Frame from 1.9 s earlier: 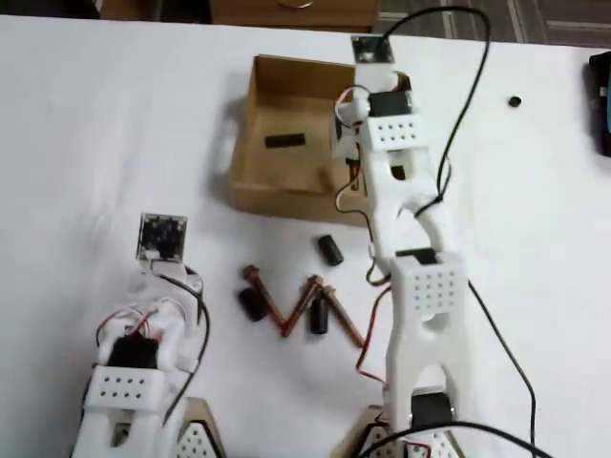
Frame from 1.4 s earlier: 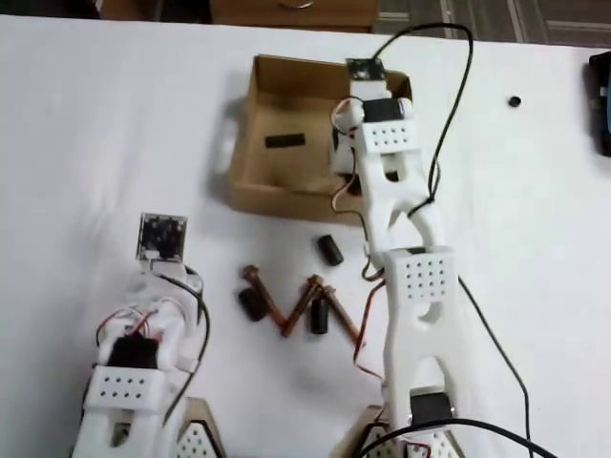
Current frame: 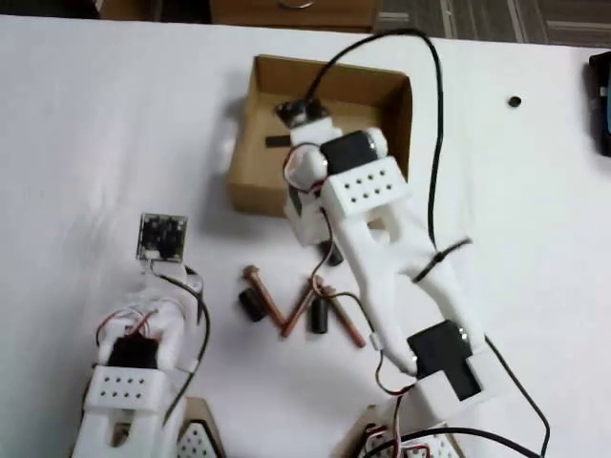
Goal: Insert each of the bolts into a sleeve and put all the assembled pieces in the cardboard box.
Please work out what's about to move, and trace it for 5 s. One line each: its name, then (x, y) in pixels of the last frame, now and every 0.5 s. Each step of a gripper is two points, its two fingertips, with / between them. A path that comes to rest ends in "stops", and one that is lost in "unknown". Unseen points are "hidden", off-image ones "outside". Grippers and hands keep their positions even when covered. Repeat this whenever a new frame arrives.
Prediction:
black sleeve: (330, 250) hidden hidden (330, 250) hidden hidden hidden (577, 238) (587, 228) stops
left gripper: (172, 277)/(187, 271) (172, 277)/(187, 271) (172, 277)/(187, 271) (174, 275)/(190, 269) (186, 264)/(201, 261) (231, 257)/(250, 263) (280, 264)/(302, 277) (304, 284)/(329, 302) (298, 294)/(323, 311) (289, 295)/(311, 312) (294, 296)/(306, 305)
right gripper: (309, 233)/(334, 223) (312, 250)/(338, 239) (317, 262)/(341, 250) (327, 248)/(344, 241) (351, 212)/(368, 207) (445, 187)/(464, 187) (540, 217)/(557, 224) (568, 237)/(586, 243) (576, 229)/(596, 235) stops

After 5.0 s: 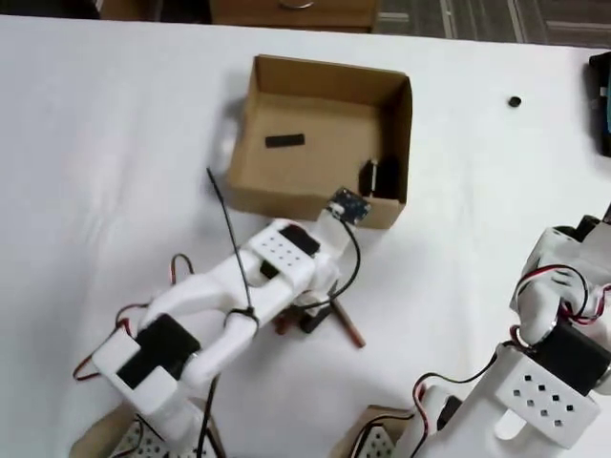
black sleeve: (587, 228) (482, 206) (354, 206) (250, 282) (237, 281) (236, 279) (236, 277) (237, 276) stops
copper bolt: (297, 303) (276, 231) (186, 172) (143, 231) (187, 239) (200, 226) (214, 214) (217, 221) (219, 232) (225, 237) (230, 241)
left gripper: (294, 296)/(306, 305) (274, 219)/(289, 228) (179, 160)/(199, 159) (128, 215)/(146, 212) (172, 224)/(189, 221) (186, 207)/(204, 205) (200, 189)/(219, 188) (201, 199)/(221, 198) (202, 211)/(221, 210) (208, 214)/(227, 214) (214, 221)/(233, 220)
right gripper: (576, 229)/(596, 235) (470, 209)/(493, 214) (342, 213)/(366, 213) (242, 293)/(261, 282) (227, 292)/(247, 281) (226, 289)/(246, 278) (225, 286)/(245, 275) (226, 285)/(246, 275) (229, 284)/(249, 273) stops

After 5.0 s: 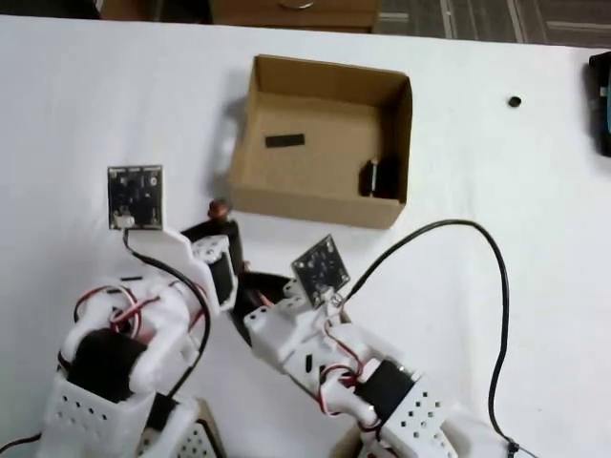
black sleeve: (242, 276) (243, 275) (250, 263) (346, 224) (353, 162) hidden (347, 169) (343, 168) stops
copper bolt: (230, 241) (241, 265) (251, 270) (347, 234) (353, 170) (344, 145) (346, 167) (344, 173) stops
left gripper: (214, 221)/(233, 220) (223, 242)/(243, 245) (214, 229)/(248, 253) (136, 197)/(175, 188) (161, 259)/(185, 257) (173, 284)/(190, 283) stops
right gripper: (232, 285)/(251, 275) (234, 284)/(253, 276) (242, 268)/(260, 257) (333, 225)/(356, 226) (341, 167)/(364, 166) (336, 141)/(356, 139) (338, 165)/(357, 163) (337, 166)/(362, 164) (334, 116)/(361, 114) (348, 107)/(380, 105) (368, 227)/(400, 218)

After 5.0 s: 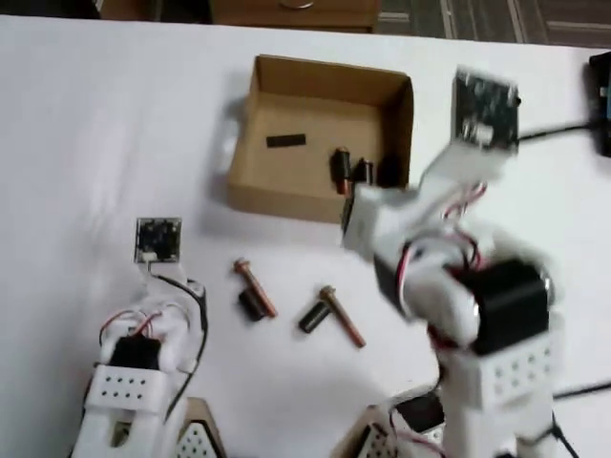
black sleeve: (314, 318) (314, 318) (314, 318) hidden (315, 318) (320, 323) (320, 323) (320, 323) (320, 323) (321, 323) (337, 261)
right gripper: (368, 227)/(400, 218) (366, 304)/(392, 291) (337, 304)/(359, 291) (304, 307)/(327, 301) (307, 307)/(329, 322) (298, 314)/(329, 326) (303, 315)/(330, 327) (308, 317)/(331, 328) (310, 316)/(331, 327) (313, 315)/(330, 326) (331, 253)/(347, 264)

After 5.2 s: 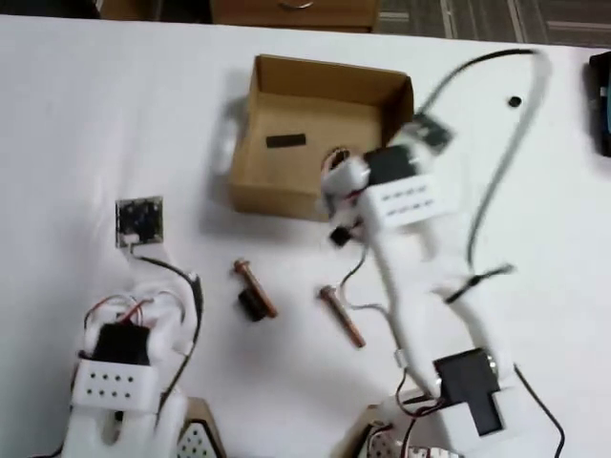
black sleeve: (346, 230) (441, 153) (510, 142) (547, 123) (570, 105) (569, 105) (569, 105) (572, 99) (574, 94) hidden hidden
copper bolt: (342, 316) (342, 316) (342, 316) (342, 316) (342, 316) (342, 316) (342, 316) (343, 316) (344, 316) (325, 290) (299, 226)
left gripper: (170, 282)/(187, 281) (206, 288)/(224, 290) (261, 306)/(280, 313) (297, 310)/(318, 312) (323, 311)/(346, 307) (325, 313)/(349, 307) (327, 316)/(352, 307) (330, 316)/(351, 308) (333, 316)/(350, 309) (314, 286)/(330, 280) (289, 219)/(306, 214)
right gripper: (339, 222)/(356, 234) (433, 143)/(452, 157) (505, 133)/(521, 149) (543, 114)/(558, 131) (566, 96)/(580, 114) (566, 96)/(580, 114) (566, 96)/(580, 114) (568, 91)/(583, 108) (570, 86)/(585, 102) (572, 77)/(590, 90) (574, 71)/(593, 83)

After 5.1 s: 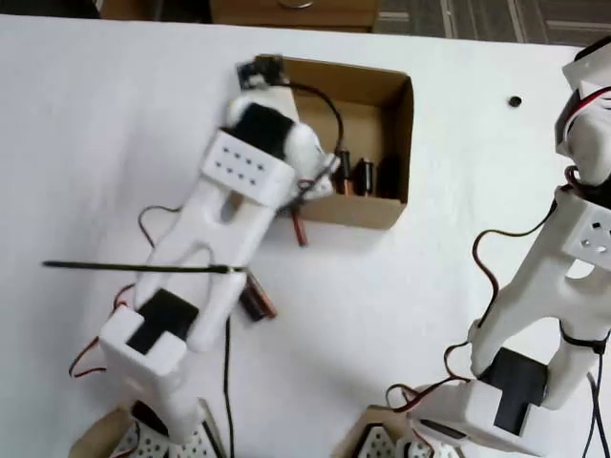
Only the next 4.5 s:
black sleeve: hidden hidden (444, 120) (404, 203) (364, 247) (330, 256) (314, 260) (306, 265) stops
copper bolt: (294, 209) hidden (194, 170) (201, 208) (230, 212) (273, 203) (292, 206) (294, 213) (294, 219) (297, 234)
left gripper: (284, 201)/(302, 197) (239, 148)/(261, 146) (183, 161)/(207, 165) (189, 197)/(213, 200) (215, 198)/(238, 199) (260, 185)/(283, 188) (280, 187)/(302, 190) (281, 195)/(302, 197) (281, 200)/(301, 204) (285, 217)/(304, 220)
right gripper: (575, 71)/(594, 82) (516, 78)/(539, 86) (427, 114)/(457, 123) (389, 200)/(416, 200) (351, 245)/(374, 241) (318, 254)/(341, 249) (303, 259)/(324, 253) (296, 265)/(315, 259) stops

